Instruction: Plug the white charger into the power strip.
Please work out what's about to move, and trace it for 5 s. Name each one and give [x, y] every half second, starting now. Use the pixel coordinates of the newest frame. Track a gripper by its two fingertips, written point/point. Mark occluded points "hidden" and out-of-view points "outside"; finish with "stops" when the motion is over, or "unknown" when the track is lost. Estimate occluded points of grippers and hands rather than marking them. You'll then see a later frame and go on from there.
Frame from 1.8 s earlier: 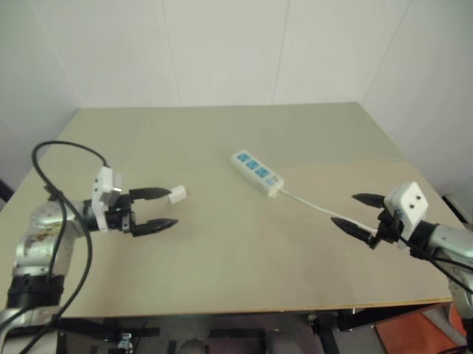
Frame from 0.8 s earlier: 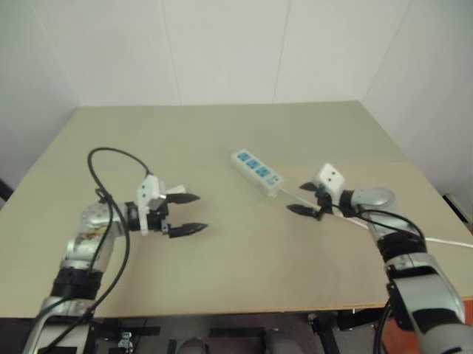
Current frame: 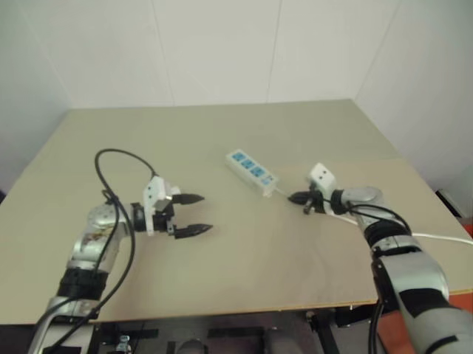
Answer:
white power strip with blue sockets: [252, 173] [270, 196] [275, 201] [275, 201] [275, 201] [275, 201] [275, 201] [273, 201] [259, 208] [241, 218] [229, 222]
left gripper: [205, 198]/[214, 226] [207, 196]/[215, 224] [211, 195]/[218, 223] [211, 196]/[218, 224] [211, 196]/[218, 224] [210, 196]/[218, 224] [210, 196]/[218, 224] [211, 196]/[218, 224] [205, 193]/[205, 213] [194, 187]/[173, 185] [189, 186]/[158, 174]
right gripper: [289, 196]/[287, 198] [317, 220]/[314, 223] [323, 213]/[314, 231] [313, 199]/[296, 219] [306, 200]/[286, 214] [301, 202]/[282, 216] [298, 202]/[279, 217] [297, 202]/[278, 217] [285, 207]/[269, 225] [268, 214]/[255, 235] [256, 217]/[245, 240]

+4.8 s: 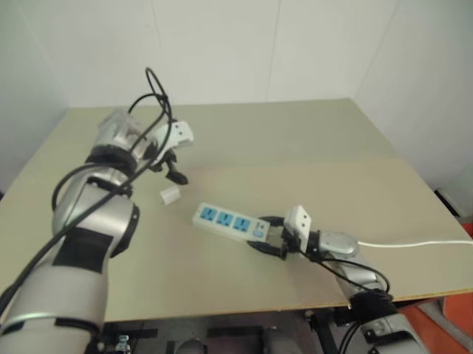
white power strip with blue sockets: [231, 223] [229, 222] [230, 221] [230, 220] [229, 223] [225, 239] [222, 241] stops
white charger: [170, 195] [170, 195] [170, 195] hidden hidden [212, 162] [225, 181] [234, 213] [234, 229] stops
left gripper: [187, 183]/[154, 169] [187, 190]/[159, 179] [184, 196]/[161, 188] [184, 198]/[170, 202] [198, 183]/[187, 189] [216, 150]/[223, 159] [227, 170]/[234, 177] [237, 202]/[244, 212] [238, 218]/[243, 230] [237, 219]/[242, 229] [240, 218]/[246, 228]
right gripper: [258, 218]/[247, 242] [256, 217]/[244, 240] [256, 216]/[244, 239] [256, 216]/[244, 239] [256, 219]/[245, 242] [252, 229]/[245, 256] [247, 226]/[245, 254] stops

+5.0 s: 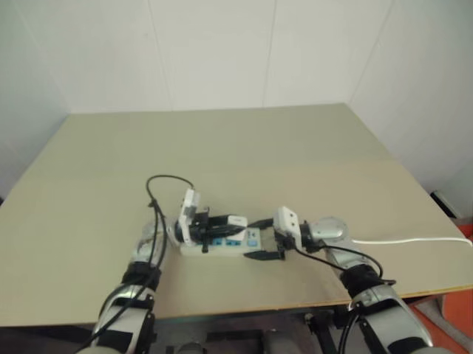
white charger: [236, 228] [236, 232] [233, 234] [229, 235] [225, 236] [225, 237] [226, 237] [226, 237] [228, 237] [234, 237] [236, 237]
left gripper: [240, 218]/[246, 228] [240, 221]/[246, 233] [237, 223]/[243, 235] [232, 224]/[238, 236] [227, 225]/[233, 238] [228, 226]/[233, 240] [225, 226]/[230, 242] [208, 225]/[212, 248] [186, 213]/[188, 241] [173, 198]/[176, 228] [160, 204]/[161, 235]
right gripper: [245, 226]/[243, 254] [245, 227]/[242, 255] [243, 227]/[240, 255] [241, 227]/[237, 255] [238, 227]/[235, 255] [239, 227]/[235, 255] [240, 228]/[236, 255] [240, 228]/[236, 256] [245, 226]/[244, 254] [264, 221]/[266, 252] [318, 216]/[321, 251]

